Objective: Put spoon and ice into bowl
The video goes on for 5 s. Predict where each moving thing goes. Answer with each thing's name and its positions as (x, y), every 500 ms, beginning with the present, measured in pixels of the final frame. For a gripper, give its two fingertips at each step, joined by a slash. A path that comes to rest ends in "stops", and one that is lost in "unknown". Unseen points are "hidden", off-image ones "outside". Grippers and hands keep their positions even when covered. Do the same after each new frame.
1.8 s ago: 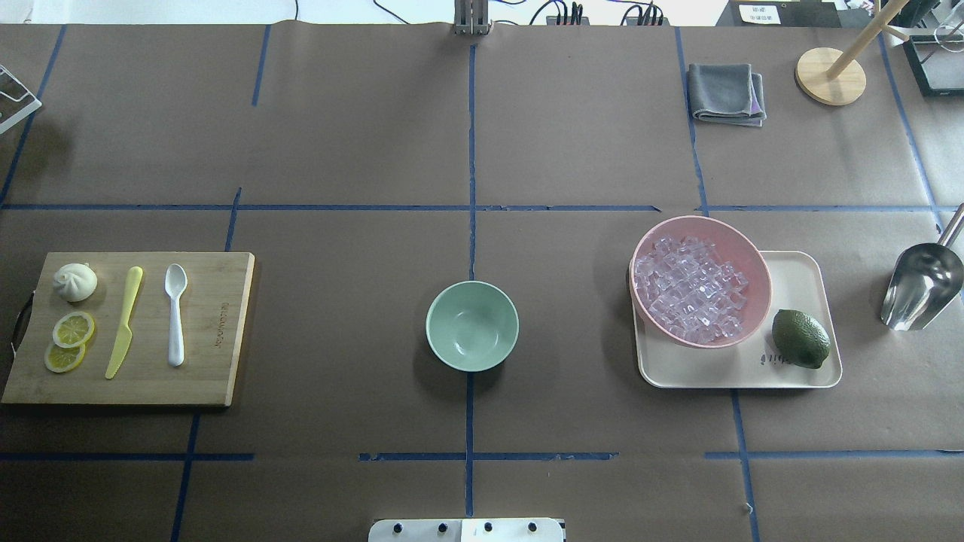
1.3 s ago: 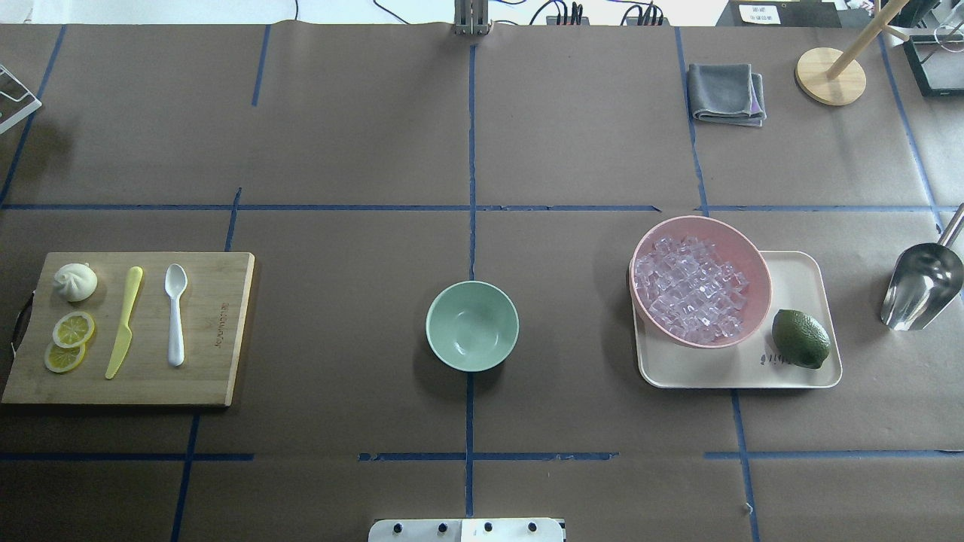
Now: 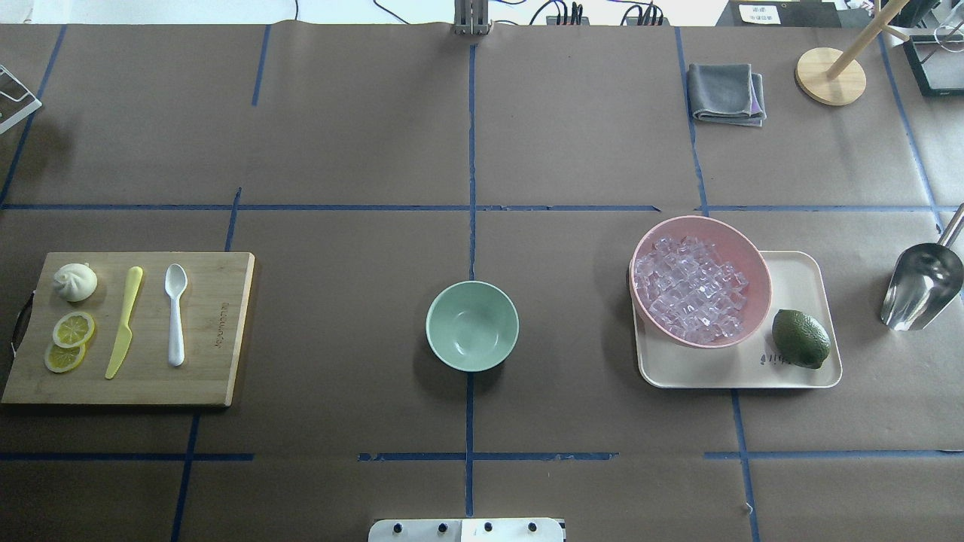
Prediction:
white plastic spoon: (176, 312) (176, 312) (176, 312) (176, 312) (176, 312) (177, 312) (179, 314) (179, 315) (190, 314) (267, 319) (377, 336)
wooden cutting board: (130, 328) (130, 328) (130, 328) (130, 328) (130, 328) (132, 328) (143, 327) stops
robot's left gripper: outside outside/(66, 262) (93, 292)/(152, 281) (132, 312)/(188, 302) (147, 320)/(198, 311) (157, 321)/(196, 315) (162, 321)/(193, 316) (175, 320)/(185, 318) (188, 320)/(198, 318) (277, 295)/(288, 292) (392, 336)/(403, 333)

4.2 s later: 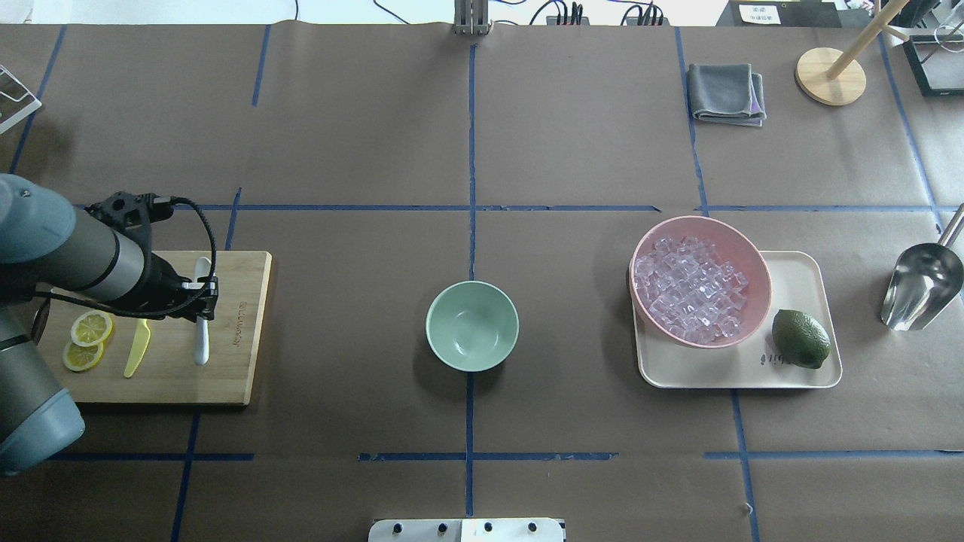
white plastic spoon: (202, 309) (312, 326) (419, 342) (466, 344) (473, 349) stops
robot's left gripper: (215, 308)/(226, 306) (327, 310)/(338, 306) (426, 338)/(437, 334) (458, 342)/(468, 339) (453, 347)/(478, 342) (414, 322)/(478, 311) (299, 276)/(367, 275) (190, 243)/(260, 248) (146, 244)/(217, 251) stops
robot's right gripper: outside outside outside outside (954, 181)/outside (887, 169)/(949, 179) (785, 187)/(848, 192) (710, 231)/(772, 229) (696, 261)/(756, 256) (688, 288)/(740, 281) (693, 298)/(734, 289)

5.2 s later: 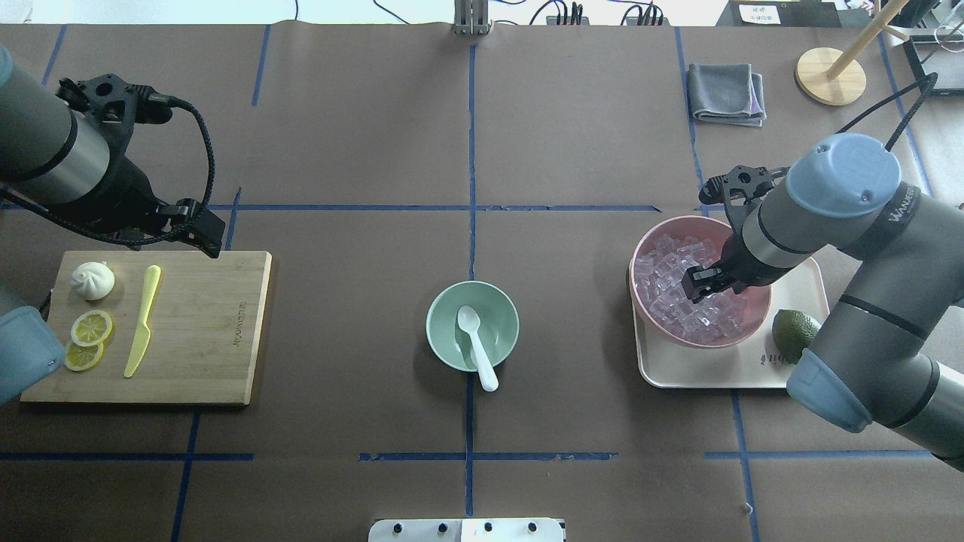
clear ice cube: (699, 288) (699, 288) (699, 287) (693, 274) (688, 260) (635, 256) hidden hidden (461, 339) stops
robot's left gripper: (142, 244)/(214, 250) (139, 245)/(211, 252) (135, 247)/(207, 254) (135, 247)/(207, 254) (128, 248)/(201, 256) (60, 249)/(133, 260) outside/(2, 259) outside outside outside outside
robot's right gripper: (694, 297)/(734, 288) (696, 294)/(734, 285) (696, 295)/(732, 286) (706, 290)/(720, 287) (693, 267)/(708, 264) (591, 266)/(607, 265) (489, 297)/(505, 296) (462, 318)/(479, 317) (443, 303)/(497, 303) (532, 206)/(601, 205) (778, 139)/(844, 128)

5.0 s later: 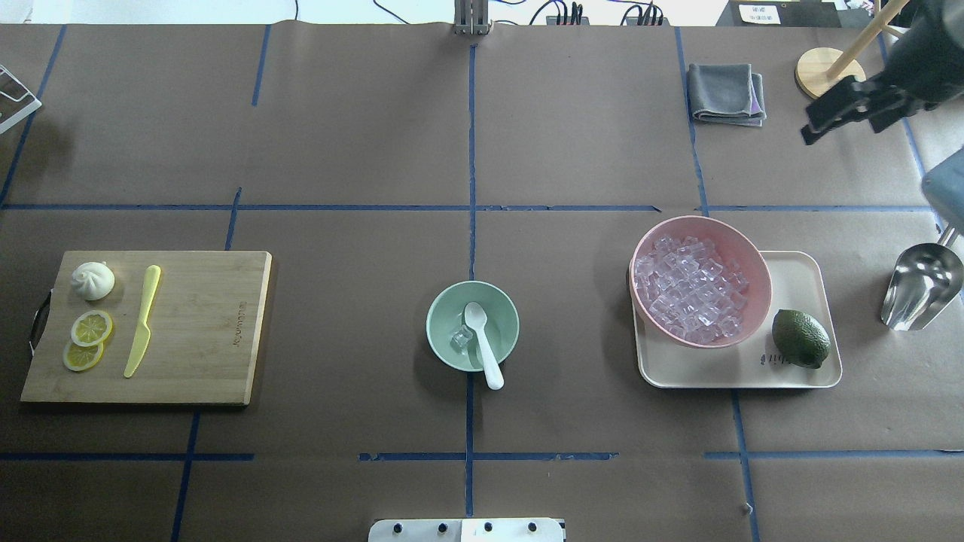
robot's right gripper: (803, 139)/(867, 128) outside outside outside outside outside stops

